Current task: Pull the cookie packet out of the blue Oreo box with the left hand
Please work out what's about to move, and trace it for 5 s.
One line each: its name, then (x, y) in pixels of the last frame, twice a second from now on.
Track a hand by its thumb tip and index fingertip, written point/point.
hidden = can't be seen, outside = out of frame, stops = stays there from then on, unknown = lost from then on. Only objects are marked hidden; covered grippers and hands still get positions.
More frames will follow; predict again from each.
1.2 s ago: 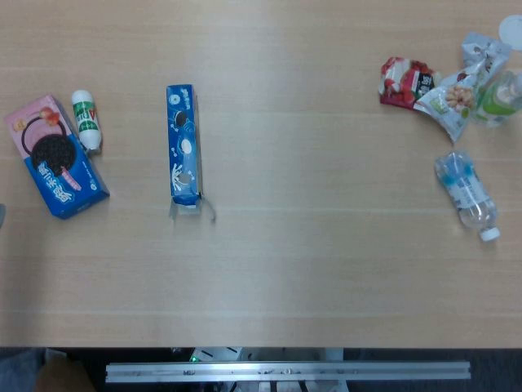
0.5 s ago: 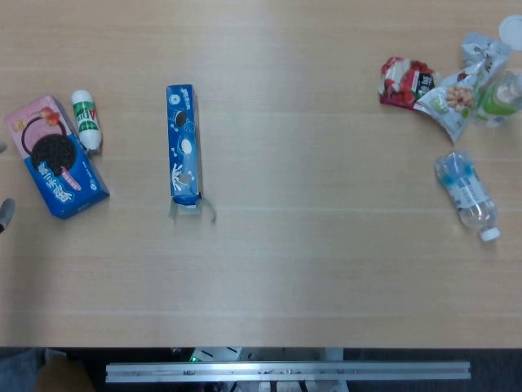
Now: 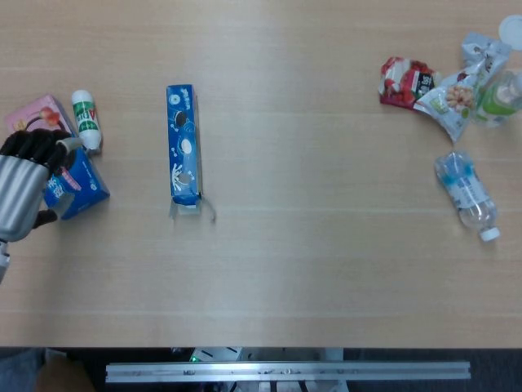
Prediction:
long blue Oreo box: (184, 145) (184, 145) (184, 145) (184, 145) (182, 145) (173, 147) (168, 157) (169, 172) (180, 166) (178, 170) (182, 163)
left robot hand: (71, 195)/(81, 142) (135, 203)/(173, 153) (162, 194)/(208, 163) (166, 180)/(219, 160) (165, 166)/(214, 153) (161, 161)/(198, 154) (158, 171)/(189, 162) (160, 183)/(190, 167) (162, 169)/(188, 152) (160, 172)/(187, 156) (170, 169)/(197, 152)

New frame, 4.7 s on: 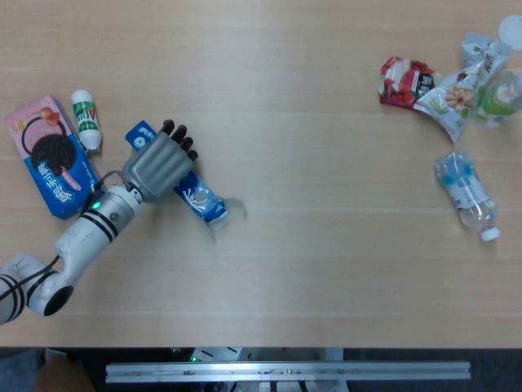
long blue Oreo box: (176, 172) (186, 157) (182, 132) (172, 122) (166, 109) (151, 114) (138, 128) (146, 148) (158, 155) (155, 158) (155, 158)
dark blue cookie packet: hidden hidden (237, 194) (256, 215) (247, 225) stops
dark blue cookie packet: hidden hidden hidden (221, 181) (221, 169) (216, 177) (214, 180) stops
left robot hand: (163, 177)/(192, 159) (174, 164)/(201, 147) (175, 147)/(201, 131) (166, 139)/(193, 122) (160, 127)/(188, 109) (147, 133)/(174, 115) (135, 145)/(164, 129) (139, 160)/(172, 147) (145, 160)/(178, 139) (121, 149)/(146, 99) (55, 168)/(55, 112)

